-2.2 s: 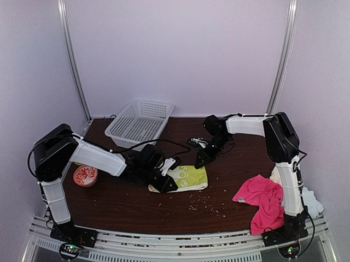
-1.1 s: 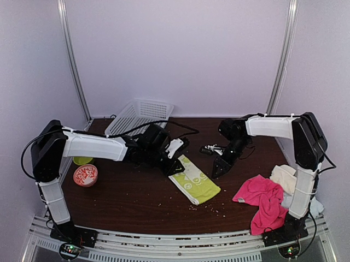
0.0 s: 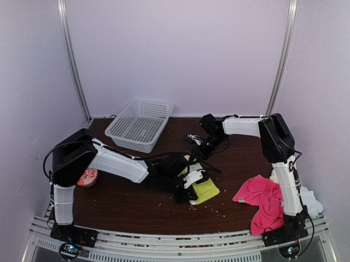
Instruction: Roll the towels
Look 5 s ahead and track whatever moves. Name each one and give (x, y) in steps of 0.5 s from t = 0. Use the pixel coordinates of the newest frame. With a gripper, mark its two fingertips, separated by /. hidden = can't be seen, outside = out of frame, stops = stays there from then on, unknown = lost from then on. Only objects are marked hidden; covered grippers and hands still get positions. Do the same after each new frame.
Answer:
robot's left gripper: (195, 196)/(197, 199) (181, 174)/(186, 186) (186, 181)/(188, 193) (187, 192)/(187, 201) (188, 194)/(188, 197) (195, 197)/(195, 197) (196, 197)/(196, 197) (196, 197)/(196, 197) (195, 196)/(195, 196) (195, 196)/(195, 196) (190, 200)/(190, 200)
robot's right gripper: (190, 164)/(192, 163) (192, 149)/(196, 147) (216, 141)/(219, 139) (219, 149)/(223, 147) (223, 152)/(226, 148) (235, 161)/(236, 155) (224, 195)/(224, 187) (207, 198)/(206, 190) (209, 192)/(208, 183) (209, 199)/(208, 190) (207, 199)/(207, 196)

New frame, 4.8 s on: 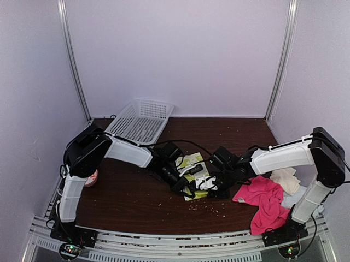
robot's left gripper: (193, 197)/(193, 197) (186, 204)/(186, 204) (186, 200)/(186, 200) (178, 191)/(181, 193) (188, 181)/(191, 193) (194, 194)/(194, 203) (193, 196)/(193, 205) (196, 200)/(196, 201) (200, 199)/(200, 199) stops
robot's right gripper: (207, 197)/(207, 192) (207, 204)/(207, 203) (207, 200)/(207, 199) (206, 200)/(206, 200) (206, 200)/(206, 200) (206, 200)/(206, 200) (205, 201)/(205, 201) (211, 184)/(212, 182) (230, 146)/(231, 142) (215, 201)/(214, 193) (204, 200)/(203, 191)

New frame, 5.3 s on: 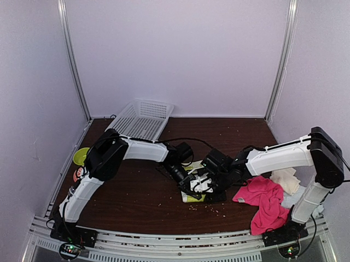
green patterned towel: (197, 182) (196, 183) (194, 189) (195, 182) (195, 182) (195, 182) (195, 182) (188, 184) (184, 184) stops
robot's left gripper: (199, 200)/(200, 200) (199, 200)/(199, 200) (175, 186)/(179, 188) (162, 167)/(168, 176) (194, 187)/(195, 197) (193, 196)/(193, 200) (192, 198)/(192, 199) (189, 202)/(189, 203) (185, 198)/(185, 199) stops
robot's right gripper: (204, 203)/(203, 194) (202, 201)/(201, 198) (200, 206)/(200, 205) (199, 198)/(200, 198) (199, 199)/(199, 199) (199, 199)/(199, 199) (203, 183)/(204, 181) (190, 179)/(191, 178) (212, 134)/(214, 131) (209, 194)/(207, 187) (192, 200)/(190, 192)

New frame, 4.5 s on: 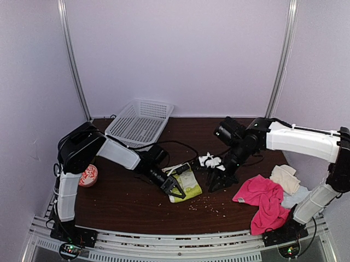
green patterned towel: (182, 184) (182, 184) (180, 183) (179, 183) (180, 186) (180, 185) (181, 185) (186, 189) (192, 192) stops
robot's left gripper: (184, 198)/(184, 198) (184, 198)/(184, 198) (184, 198)/(184, 198) (160, 176)/(167, 180) (152, 158)/(160, 172) (178, 185)/(180, 198) (179, 194)/(179, 200) (184, 200)/(184, 202) (189, 204)/(189, 204) stops
robot's right gripper: (209, 190)/(207, 184) (193, 200)/(191, 192) (190, 197)/(189, 193) (185, 196)/(185, 195) (187, 198)/(187, 197) (187, 195)/(187, 195) (187, 195)/(187, 195) (191, 168)/(192, 166) (231, 141)/(228, 133) (219, 196)/(217, 189) (199, 206)/(197, 196)

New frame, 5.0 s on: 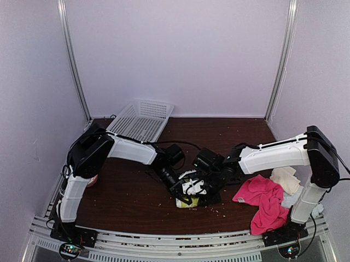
green patterned towel: (192, 192) (191, 192) (197, 190) stops
robot's left gripper: (189, 203)/(190, 203) (184, 198)/(186, 200) (163, 168)/(168, 175) (186, 175)/(188, 188) (194, 193)/(193, 204) (195, 192)/(194, 203) (196, 193)/(196, 204) (196, 195)/(196, 201) (197, 198)/(197, 201) (194, 202)/(194, 204) (193, 198)/(194, 199)
robot's right gripper: (198, 206)/(196, 197) (196, 204)/(195, 201) (202, 200)/(201, 198) (203, 199)/(203, 199) (203, 200)/(203, 199) (203, 199)/(203, 199) (202, 199)/(203, 198) (202, 199)/(203, 198) (204, 184)/(204, 183) (202, 188)/(202, 187) (198, 155)/(199, 153)

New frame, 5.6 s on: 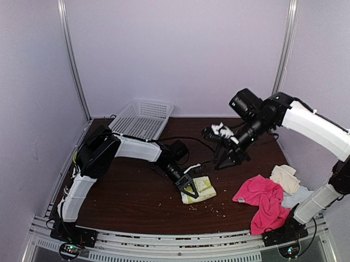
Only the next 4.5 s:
robot's left gripper: (196, 198)/(196, 198) (196, 199)/(196, 199) (195, 199)/(196, 199) (172, 170)/(178, 175) (184, 173)/(188, 186) (195, 189)/(196, 200) (195, 194)/(196, 198) (199, 195)/(200, 197) stops
robot's right gripper: (215, 169)/(213, 162) (209, 196)/(207, 185) (205, 200)/(204, 195) (203, 195)/(202, 193) (203, 194)/(204, 193) (204, 195)/(204, 195) (205, 183)/(206, 181) (231, 134)/(229, 126) (221, 201)/(217, 190) (207, 201)/(206, 188)

